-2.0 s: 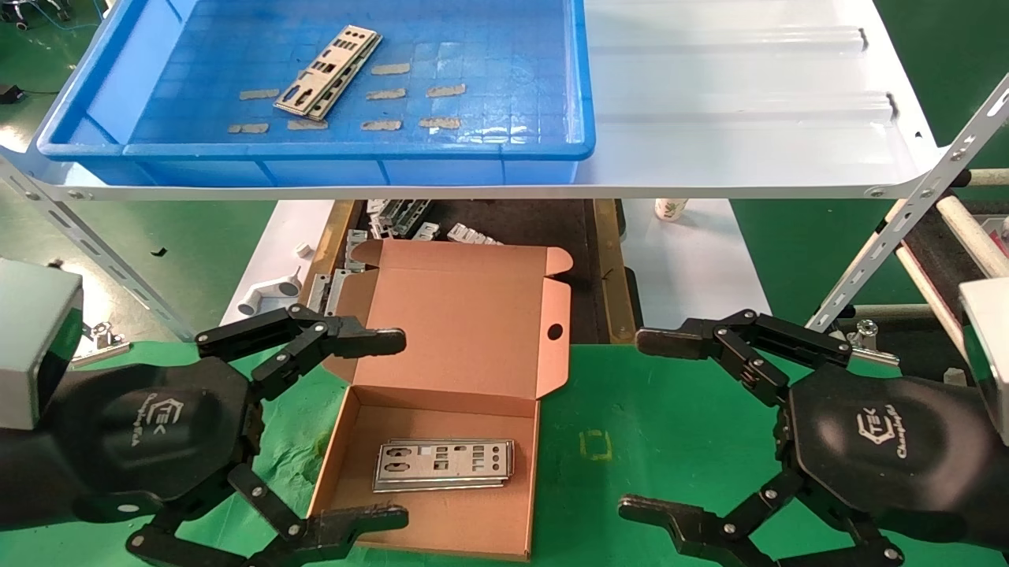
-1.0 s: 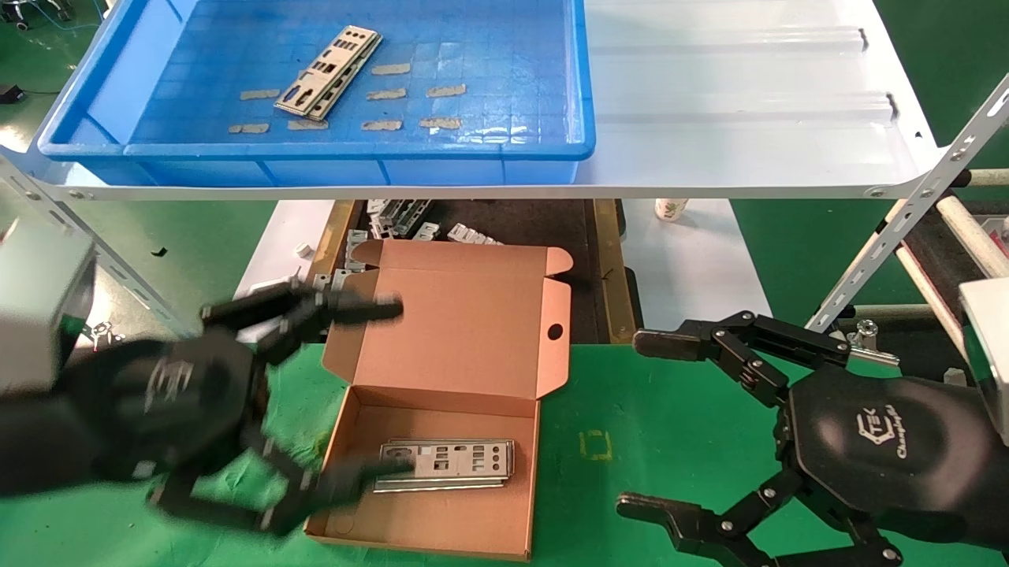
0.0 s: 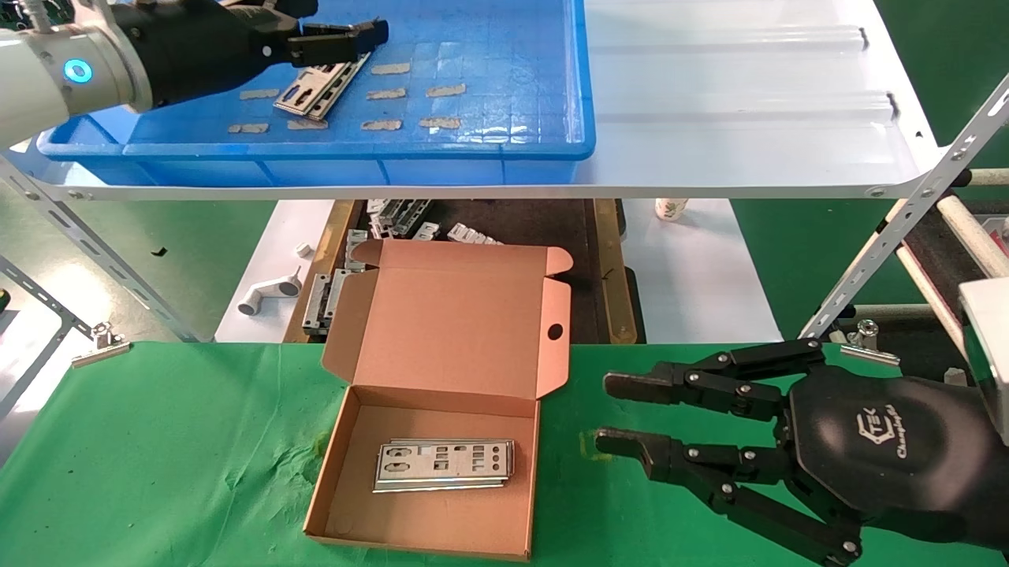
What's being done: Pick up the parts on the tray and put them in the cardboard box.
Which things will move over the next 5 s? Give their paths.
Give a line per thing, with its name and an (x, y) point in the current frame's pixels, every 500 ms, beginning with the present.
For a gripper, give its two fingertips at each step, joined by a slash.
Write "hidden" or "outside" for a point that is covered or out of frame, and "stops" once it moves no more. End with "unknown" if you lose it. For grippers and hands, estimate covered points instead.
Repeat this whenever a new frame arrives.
silver metal I/O shield plate: (326, 69) (326, 69) (326, 69) (326, 69) (328, 69) (324, 63) (321, 43) (330, 45) (341, 62) stops
silver metal I/O shield plate: (333, 76) (333, 76) (333, 76) (333, 76) (332, 75) (326, 67) (323, 48) (332, 49) (343, 66) stops
left gripper: (353, 28)/(386, 32) (339, 43)/(372, 46) (335, 55)/(368, 59) (336, 59)/(368, 63) (332, 58)/(361, 62) (323, 50)/(352, 55) (320, 30)/(350, 35) (328, 31)/(358, 36) (339, 49)/(369, 53) stops
right gripper: (604, 384)/(596, 439) (602, 399)/(598, 424) stops

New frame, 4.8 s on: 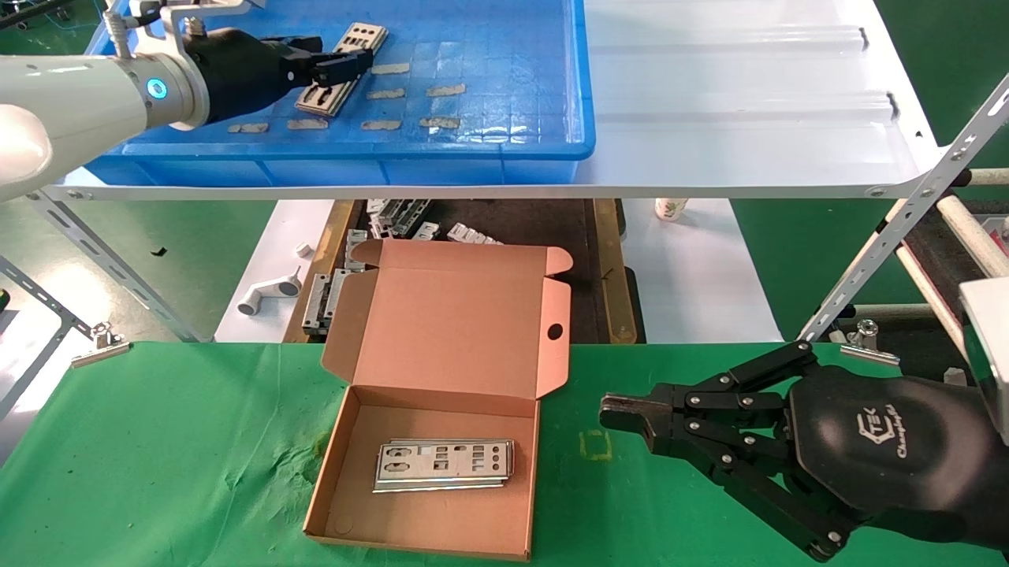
silver metal I/O shield plate: (341, 68) (341, 68) (337, 61) (330, 2) (386, 91) (426, 441) (443, 456) (454, 458) (456, 440) (459, 430) (459, 430)
left gripper: (337, 54)/(372, 58) (337, 52)/(367, 55) (333, 43)/(363, 47) outside (404, 47)/(415, 106) (434, 403)/(423, 476) (460, 431)/(452, 484) (477, 437)/(472, 480) (479, 408)/(475, 467) (478, 375)/(481, 464) (470, 349)/(483, 461)
right gripper: (601, 405)/(599, 417) (601, 405)/(599, 417) (601, 405)/(599, 417) (601, 405)/(599, 417) (601, 405)/(599, 417) (601, 405)/(599, 417) (601, 405)/(599, 417) (601, 405)/(599, 417) (601, 405)/(599, 417) (601, 401)/(598, 421) (605, 384)/(598, 440)

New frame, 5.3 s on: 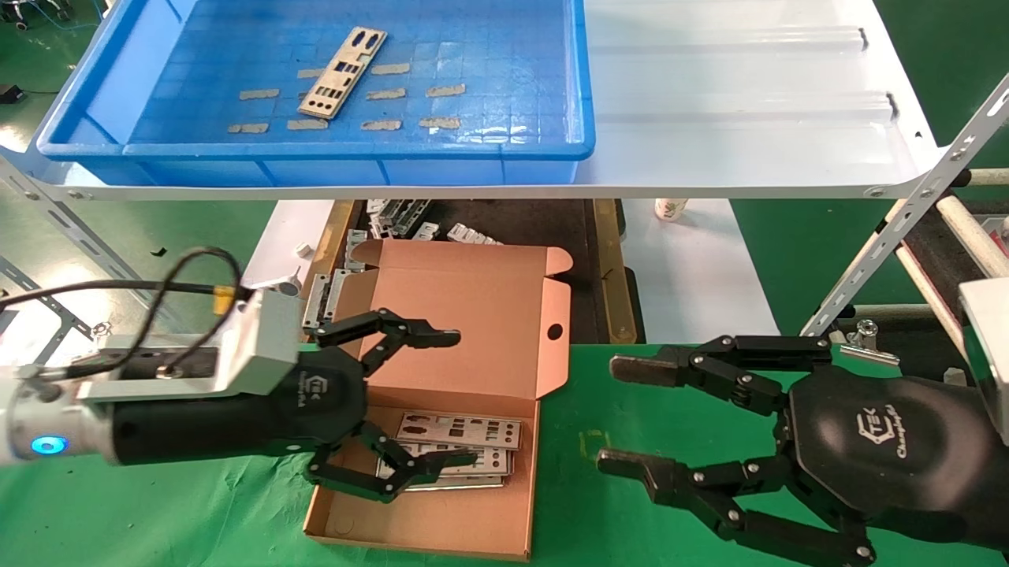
left gripper: (459, 337)/(476, 458) (429, 341)/(438, 495) (399, 345)/(399, 531) (404, 341)/(405, 521) stops
right gripper: (610, 367)/(599, 461) (624, 354)/(609, 484) (637, 340)/(620, 507) stops

